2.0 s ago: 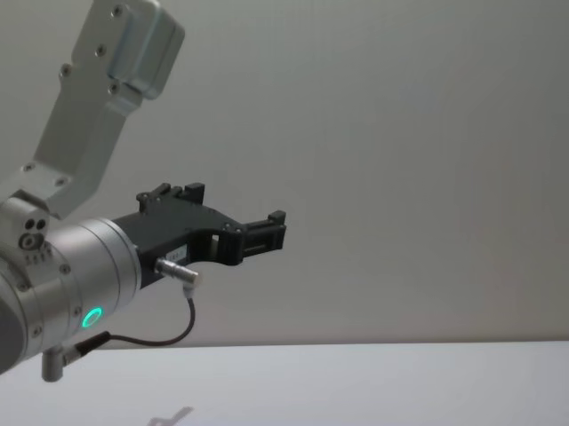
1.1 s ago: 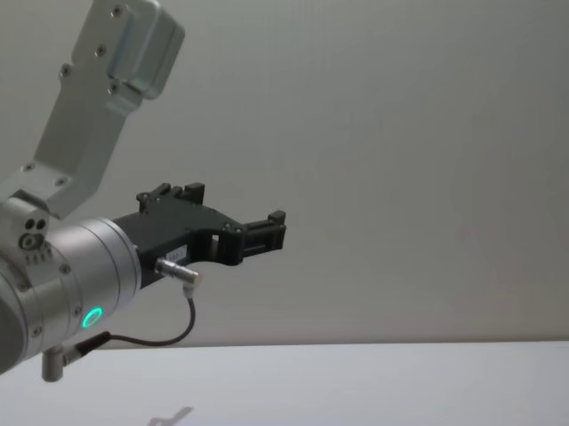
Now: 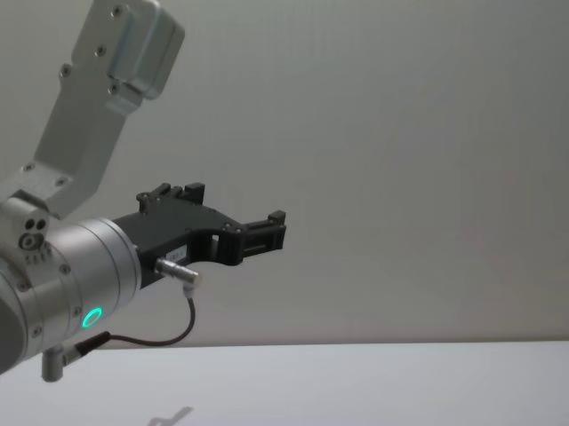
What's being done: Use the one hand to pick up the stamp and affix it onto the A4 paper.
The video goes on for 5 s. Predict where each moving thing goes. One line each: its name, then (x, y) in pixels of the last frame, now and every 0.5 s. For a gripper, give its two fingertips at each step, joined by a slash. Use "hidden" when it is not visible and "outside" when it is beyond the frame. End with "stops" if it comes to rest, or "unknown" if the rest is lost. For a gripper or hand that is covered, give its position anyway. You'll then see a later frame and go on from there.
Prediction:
stamp with brown wooden block: hidden hidden hidden hidden (567, 422) (557, 397) (534, 381) (503, 385) (484, 391) hidden hidden
right gripper: outside outside outside outside outside (543, 369)/(565, 361) (522, 362)/(544, 354) (488, 364)/(510, 355) (468, 372)/(490, 361) outside outside

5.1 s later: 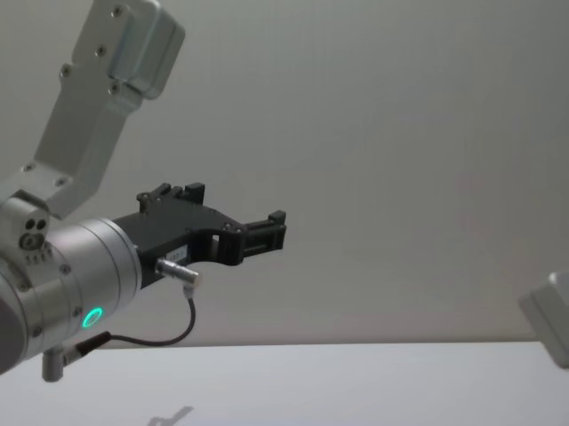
stamp with brown wooden block: hidden hidden hidden hidden (413, 398) (468, 354) (531, 351) (547, 372) (532, 400) (514, 421) hidden
right gripper: outside outside outside outside (397, 400)/(427, 391) (453, 352)/(483, 345) (519, 349)/(548, 342) (538, 372)/(566, 364) (524, 402)/(552, 397) (507, 424)/(535, 424) outside

